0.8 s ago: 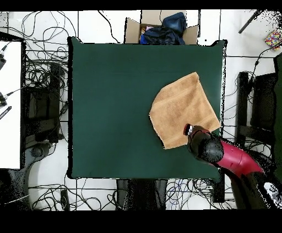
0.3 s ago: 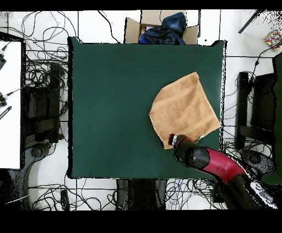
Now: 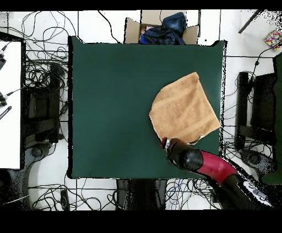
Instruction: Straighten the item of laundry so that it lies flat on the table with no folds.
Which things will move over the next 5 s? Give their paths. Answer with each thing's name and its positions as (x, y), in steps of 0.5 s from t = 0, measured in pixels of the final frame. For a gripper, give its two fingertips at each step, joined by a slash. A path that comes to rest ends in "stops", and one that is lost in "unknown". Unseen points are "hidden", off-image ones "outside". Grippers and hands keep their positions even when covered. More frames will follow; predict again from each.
gripper: (162, 140)/(169, 142) (153, 140)/(160, 141) (153, 140)/(160, 141) (158, 141)/(158, 141) (160, 140)/(160, 140) (160, 142)/(160, 142) (152, 154)/(152, 154) (147, 154)/(147, 154) (148, 148)/(155, 150) (154, 142)/(161, 145) (163, 136)/(170, 139)

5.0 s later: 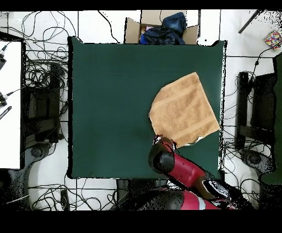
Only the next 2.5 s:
tan towel: (182, 113) (183, 113) (183, 113) (185, 116) (186, 118) (186, 118)
gripper: (163, 136)/(170, 139) (164, 138)/(171, 141) (167, 139)/(167, 139) (176, 149)/(176, 149) stops

